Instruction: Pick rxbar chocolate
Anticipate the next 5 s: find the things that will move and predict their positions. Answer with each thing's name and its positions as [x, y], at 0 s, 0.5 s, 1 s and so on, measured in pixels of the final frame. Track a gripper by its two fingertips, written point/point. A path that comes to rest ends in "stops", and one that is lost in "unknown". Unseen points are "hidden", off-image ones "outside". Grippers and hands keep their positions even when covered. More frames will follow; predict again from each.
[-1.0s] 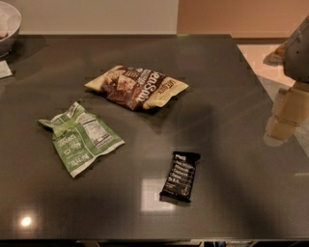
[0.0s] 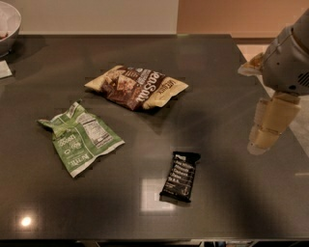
black chocolate RXBAR: [181, 177] [181, 177] [181, 177] [181, 177] [181, 177] [180, 177] [180, 177] [168, 181] [169, 179] [173, 171] [180, 165]
robot gripper: [239, 71]/[254, 151] [217, 91]/[236, 170] [200, 114]/[221, 192] [188, 128]/[210, 205] [179, 135]/[199, 213] [176, 147]/[190, 205] [176, 155]/[185, 195] [177, 166]/[180, 170] [177, 161]/[181, 165] [180, 149]/[183, 154] [183, 132]/[187, 137]

